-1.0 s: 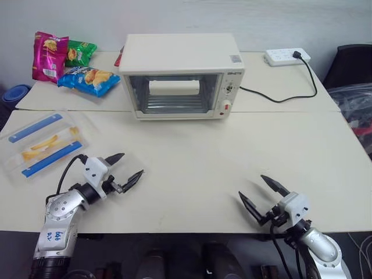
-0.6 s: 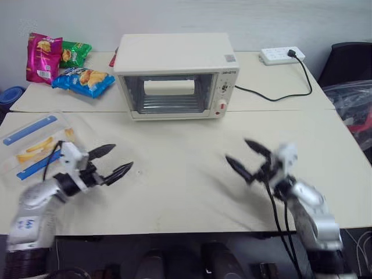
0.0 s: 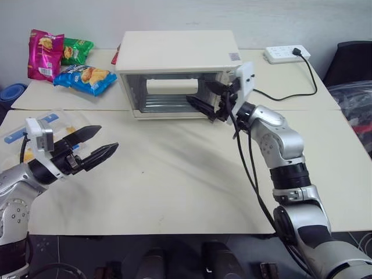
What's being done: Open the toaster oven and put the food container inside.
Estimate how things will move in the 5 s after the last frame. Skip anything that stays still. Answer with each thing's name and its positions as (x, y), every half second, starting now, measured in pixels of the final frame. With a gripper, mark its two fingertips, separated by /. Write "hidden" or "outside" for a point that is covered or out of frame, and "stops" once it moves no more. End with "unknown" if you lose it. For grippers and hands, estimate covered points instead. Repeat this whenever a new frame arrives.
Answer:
glass toaster oven door with white handle: (171, 94) (167, 104) (166, 119) (174, 139) (173, 139) (179, 140) (178, 140) (175, 140) (176, 140) (175, 140) (172, 140)
clear food container with blue clips: (41, 144) (35, 147) (34, 148) (42, 144) (42, 144) (48, 141) (47, 142) (43, 145) (88, 137) (143, 131) (172, 128)
left gripper: (102, 127)/(119, 144) (98, 111)/(113, 124) (125, 103)/(126, 106) (140, 135)/(141, 138) (106, 141)/(115, 146) outside outside (13, 156)/(15, 160) (61, 137)/(63, 140) (118, 118)/(119, 122) (133, 97)/(134, 101)
right gripper: (205, 82)/(186, 97) (194, 106)/(176, 126) (191, 124)/(177, 149) (228, 159)/(217, 183) (232, 126)/(216, 152) (216, 130)/(202, 161) (210, 132)/(197, 165) (209, 129)/(195, 162) (214, 132)/(200, 163) (219, 136)/(204, 166) (227, 146)/(213, 173)

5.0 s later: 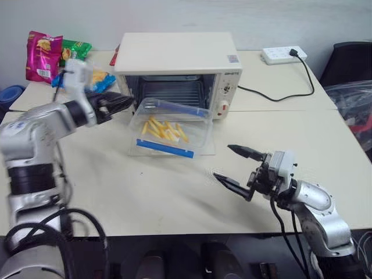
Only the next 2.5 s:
glass toaster oven door with white handle: (172, 140) (182, 140) (177, 140) (174, 139) (170, 138) (168, 123)
clear food container with blue clips: (172, 128) (181, 122) (176, 105) (173, 101) (169, 98) (168, 96)
left gripper: (133, 97)/(134, 101) (144, 153)/(145, 155) (156, 124)/(157, 128) (137, 124)/(142, 137) (118, 125)/(126, 146) (104, 124)/(115, 146)
right gripper: (227, 146)/(213, 173) (200, 160)/(198, 168) (201, 127)/(199, 129) (204, 133)/(203, 135) (207, 139)/(206, 141) (209, 124)/(208, 126)

